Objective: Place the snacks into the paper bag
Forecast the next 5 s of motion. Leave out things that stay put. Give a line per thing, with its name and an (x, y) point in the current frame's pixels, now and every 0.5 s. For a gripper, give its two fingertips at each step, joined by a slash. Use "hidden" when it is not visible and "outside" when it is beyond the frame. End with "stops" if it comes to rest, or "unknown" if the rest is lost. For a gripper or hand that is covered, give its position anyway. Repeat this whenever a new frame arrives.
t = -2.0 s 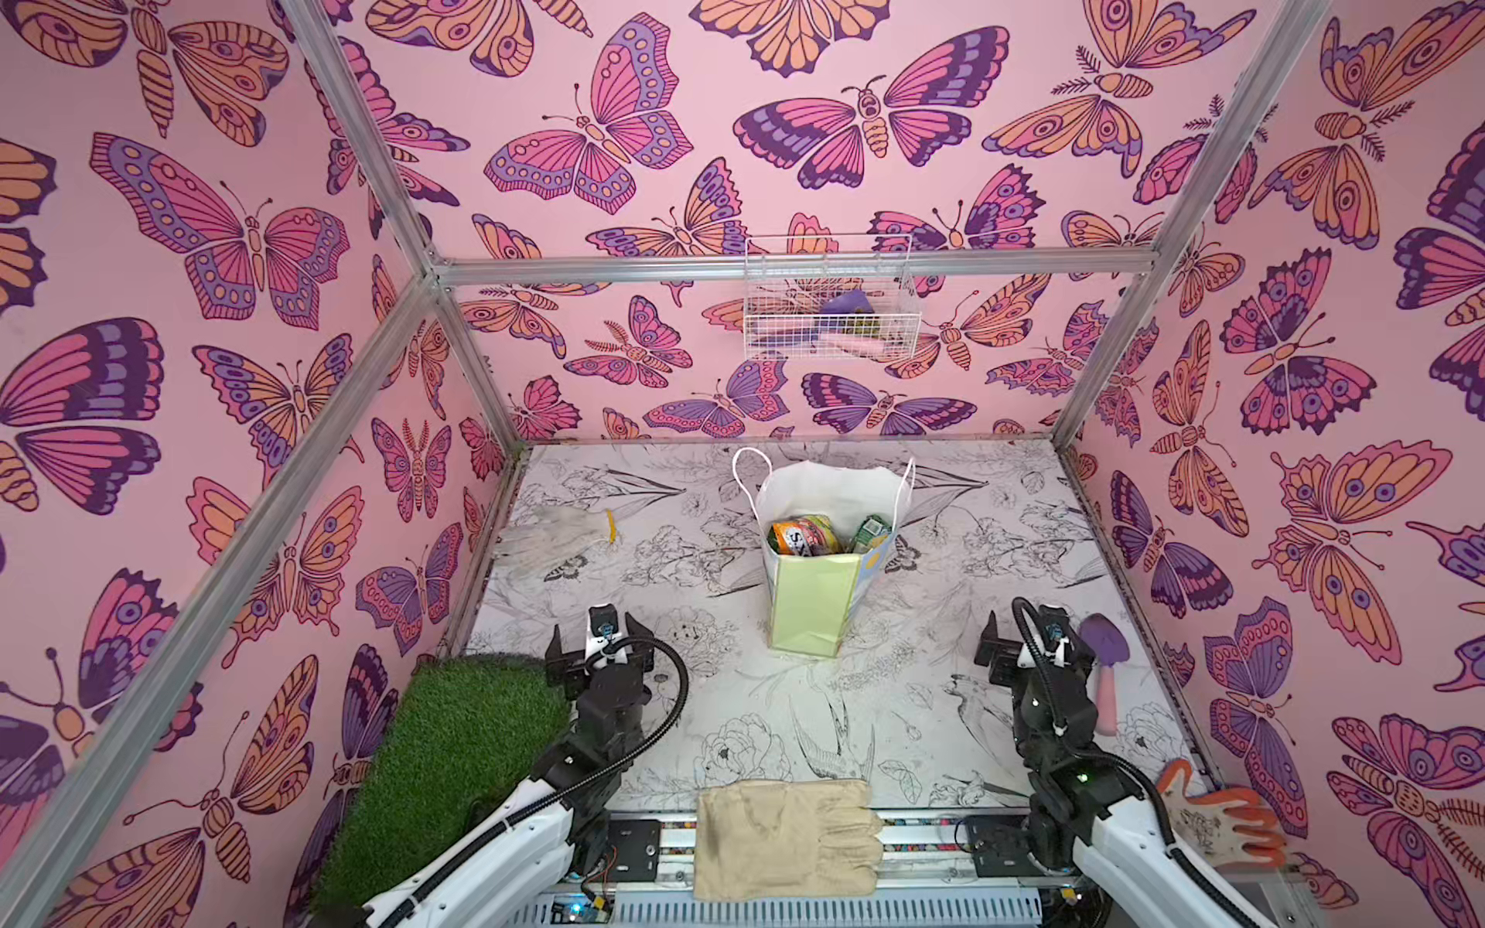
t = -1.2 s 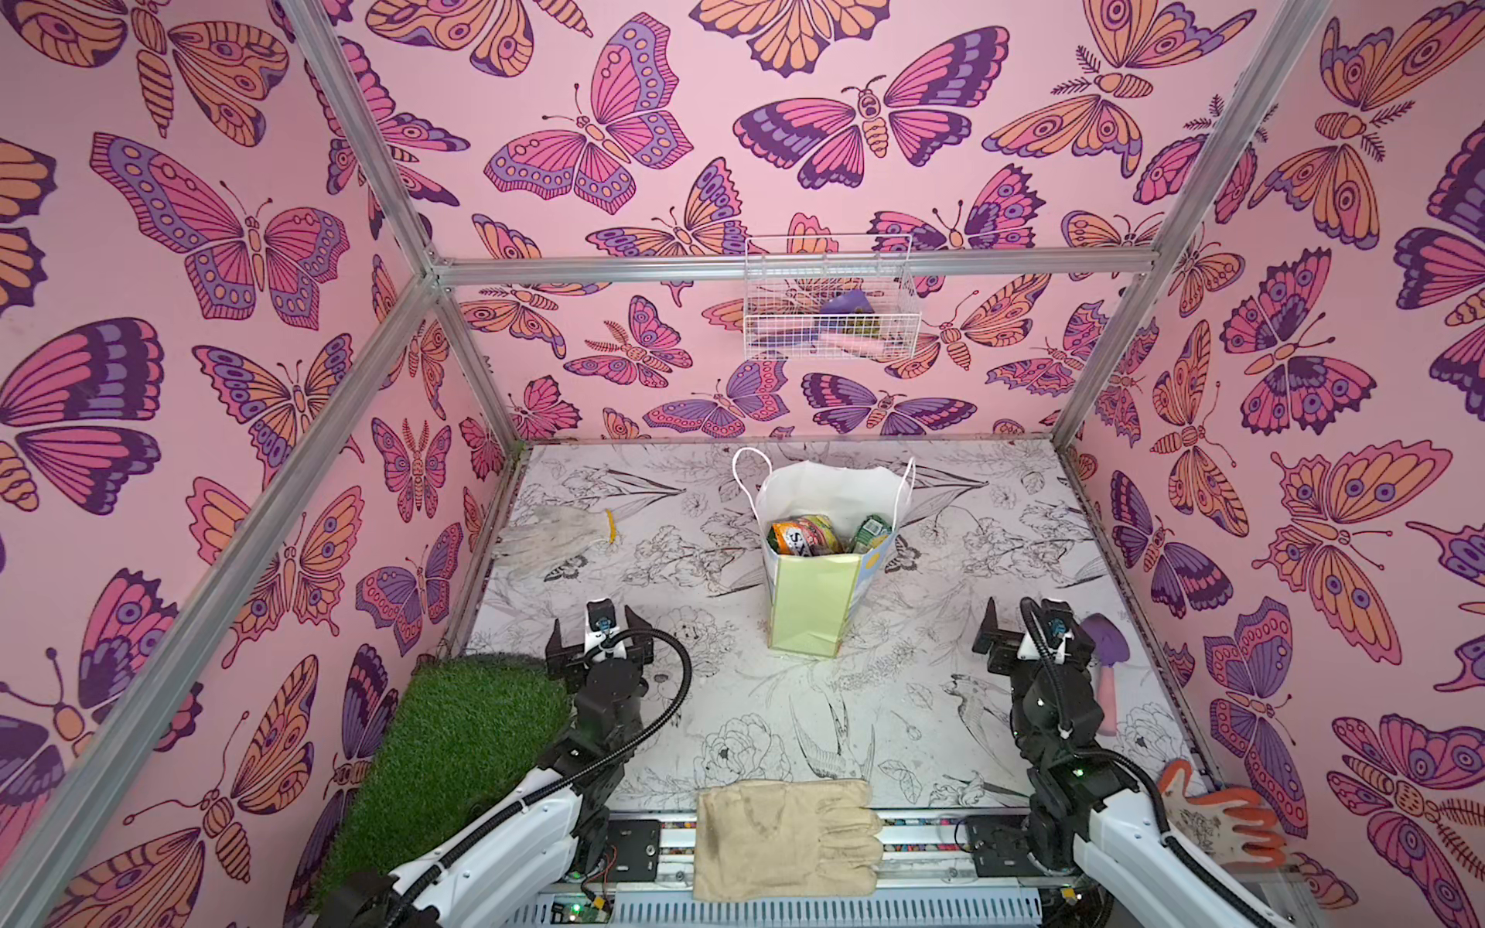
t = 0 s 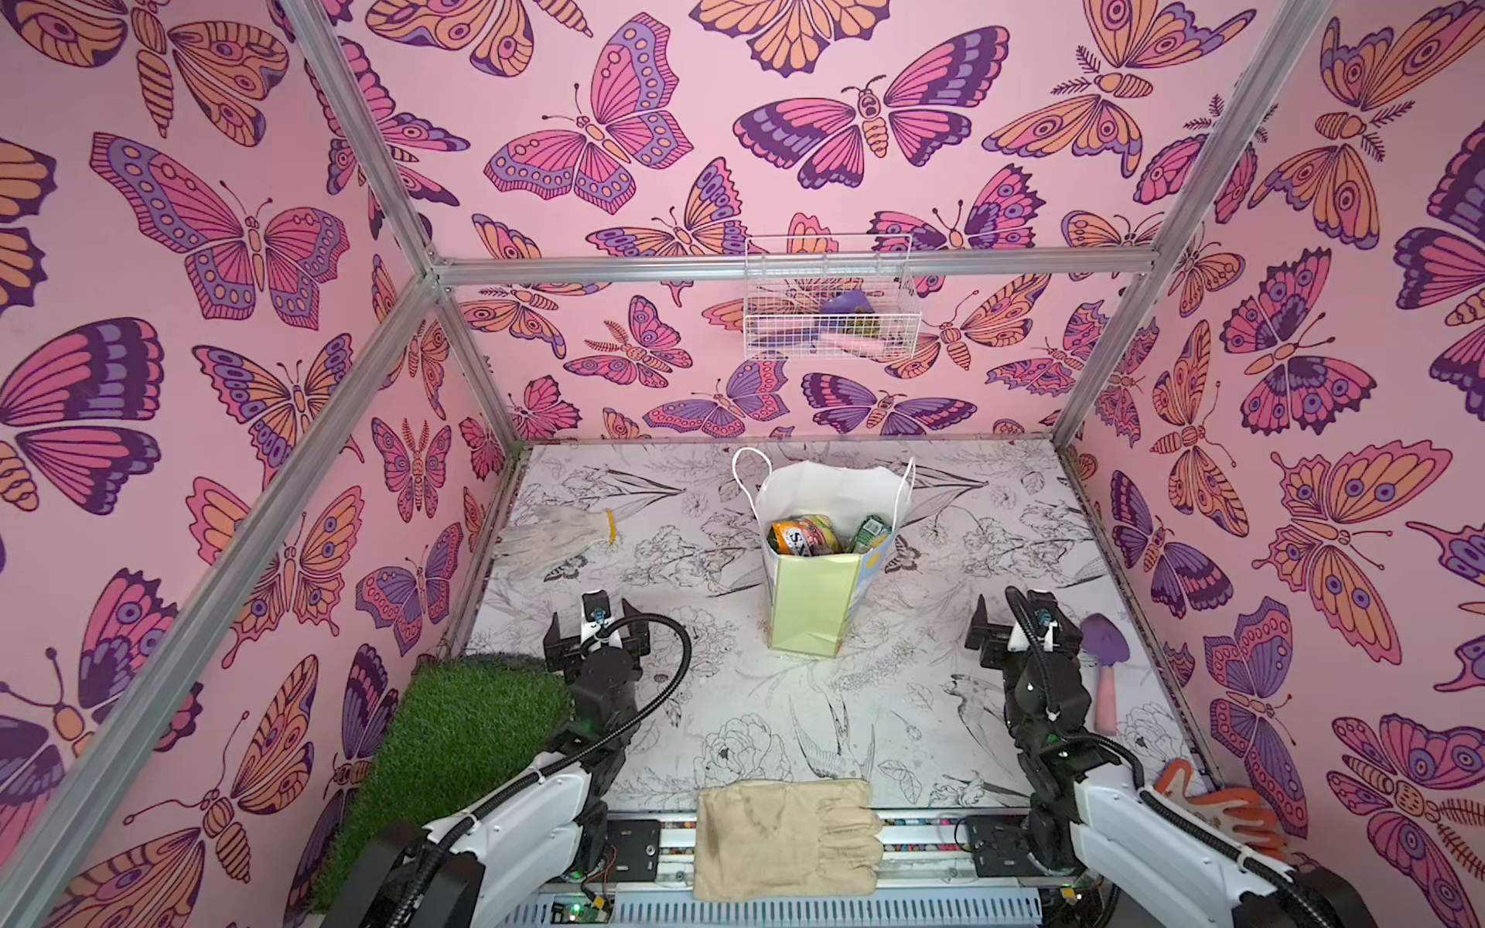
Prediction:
left gripper: (554, 612)/(622, 596) (553, 610)/(621, 595) (551, 608)/(619, 594) (548, 608)/(615, 592) (549, 604)/(616, 587) (551, 598)/(619, 583) (556, 592)/(625, 579) (565, 586)/(632, 578) (571, 584)/(637, 579) stops
right gripper: (981, 594)/(1051, 596) (978, 595)/(1047, 595) (974, 595)/(1043, 594) (970, 592)/(1039, 592) (973, 586)/(1041, 588) (975, 581)/(1042, 583) (965, 576)/(1034, 577) (953, 578)/(1023, 575) (952, 578)/(1020, 574) (952, 575)/(1019, 571) (961, 560)/(1026, 560)

